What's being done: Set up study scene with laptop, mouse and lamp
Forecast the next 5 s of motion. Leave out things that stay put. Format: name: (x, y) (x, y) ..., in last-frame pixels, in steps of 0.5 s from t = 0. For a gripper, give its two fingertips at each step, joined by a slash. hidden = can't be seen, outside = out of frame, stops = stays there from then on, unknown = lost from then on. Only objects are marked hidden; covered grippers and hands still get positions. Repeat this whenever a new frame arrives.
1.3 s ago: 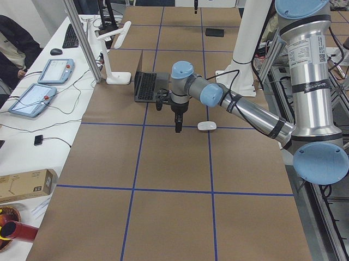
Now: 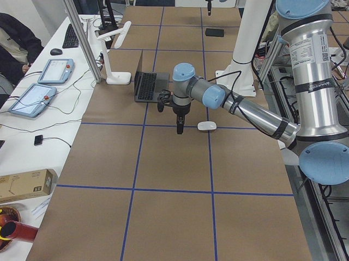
robot's left gripper: (179, 134)/(181, 120) (180, 137)/(181, 123) (179, 138)/(181, 124) (179, 139)/(180, 125) stops
robot's right gripper: (210, 15)/(210, 14) (212, 16)/(212, 15) (214, 16)/(214, 16) (215, 18)/(214, 17) (214, 19)/(213, 19) (213, 21)/(212, 21) (214, 23)/(212, 23) (214, 25)/(212, 24) (214, 28)/(211, 26) stops

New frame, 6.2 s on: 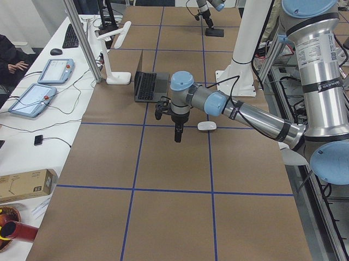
black mouse pad: (215, 33) (215, 33) (215, 33) (215, 33) (214, 34) (210, 36) (203, 37) (196, 38) (189, 40) (182, 42) (178, 43)
robot's left gripper: (178, 142)/(180, 127) (178, 142)/(180, 127) (178, 142)/(180, 127) (178, 142)/(180, 127) (178, 140)/(181, 125) (178, 140)/(180, 125) (177, 139)/(180, 124) (176, 141)/(179, 126) (175, 144)/(178, 128) (173, 152)/(177, 136) (172, 155)/(176, 139)
robot's right gripper: (214, 30)/(211, 28) (214, 30)/(212, 29) (213, 30)/(212, 30) (213, 30)/(213, 30) (212, 31)/(212, 31) (209, 32)/(209, 31) (202, 31)/(202, 31) (193, 31)/(193, 31) (187, 32)/(187, 32) (180, 36)/(180, 36) (178, 38)/(178, 38)

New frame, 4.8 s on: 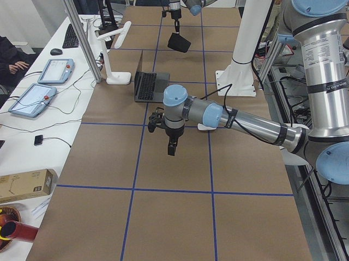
black mouse pad: (179, 43) (176, 44) (173, 45) (170, 45) (166, 44) (164, 49) (163, 55) (163, 61) stops
robot's left gripper: (172, 154)/(176, 139) (172, 156)/(176, 140) (172, 156)/(176, 140) (172, 156)/(176, 140) (172, 156)/(176, 140) (172, 156)/(176, 140) (172, 156)/(176, 140) (172, 156)/(176, 140) (170, 154)/(173, 137) (169, 147)/(169, 131) (172, 134)/(169, 120)
robot's right gripper: (179, 37)/(179, 37) (176, 40)/(176, 40) (174, 40)/(174, 40) (170, 40)/(170, 40) (166, 38)/(166, 38) (162, 38)/(162, 37) (160, 37)/(161, 35) (159, 37)/(161, 31) (160, 36)/(162, 30) (164, 32)/(166, 26) (170, 31)/(171, 25)

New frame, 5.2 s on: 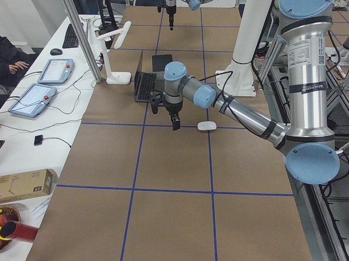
white computer mouse: (207, 126) (207, 126) (207, 126) (207, 126) (207, 126) (207, 126) (207, 126) (207, 126) (207, 124) (207, 118) (206, 112)
robot's left gripper: (175, 129)/(171, 115) (181, 122)/(178, 110) (187, 124)/(185, 113) (193, 126)/(191, 116) (198, 128)/(197, 118) (203, 131)/(202, 121) (207, 132)/(206, 123) (207, 132)/(206, 125) (207, 131)/(206, 125) (208, 127)/(207, 121) (208, 120)/(208, 114)
robot's right gripper: (172, 30)/(172, 23) (176, 25)/(174, 18) (178, 19)/(176, 12) (180, 16)/(177, 10) stops

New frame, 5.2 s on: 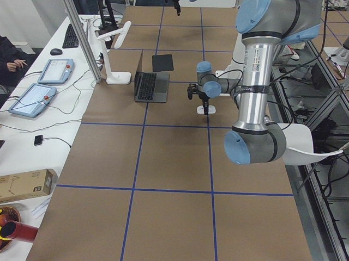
white computer mouse: (206, 110) (200, 98) (194, 87) (188, 77) (181, 67) (175, 60) (170, 55) (166, 56) (164, 60) (162, 64) (162, 64)
robot's left gripper: (206, 114)/(205, 108) (199, 99)/(198, 93) (195, 91)/(194, 86) (190, 80)/(189, 75) (182, 72)/(181, 66) (176, 63)/(174, 57) (171, 58)/(168, 52) (168, 60)/(165, 54) (168, 64)/(166, 58) (167, 65)/(164, 57) (168, 61)/(164, 52)

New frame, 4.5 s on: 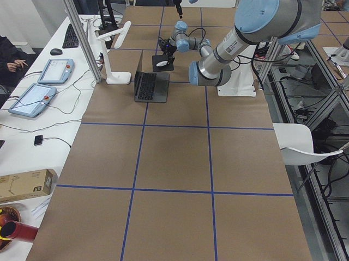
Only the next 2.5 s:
robot's left gripper: (167, 65)/(164, 57) (168, 61)/(164, 52) (171, 63)/(168, 54) (173, 75)/(171, 65) (169, 95)/(169, 84) (157, 118)/(159, 106)
robot's right gripper: (182, 18)/(180, 13) (182, 18)/(180, 13) (180, 15)/(178, 9) (178, 10)/(177, 4) (176, 7)/(176, 0) (174, 6)/outside

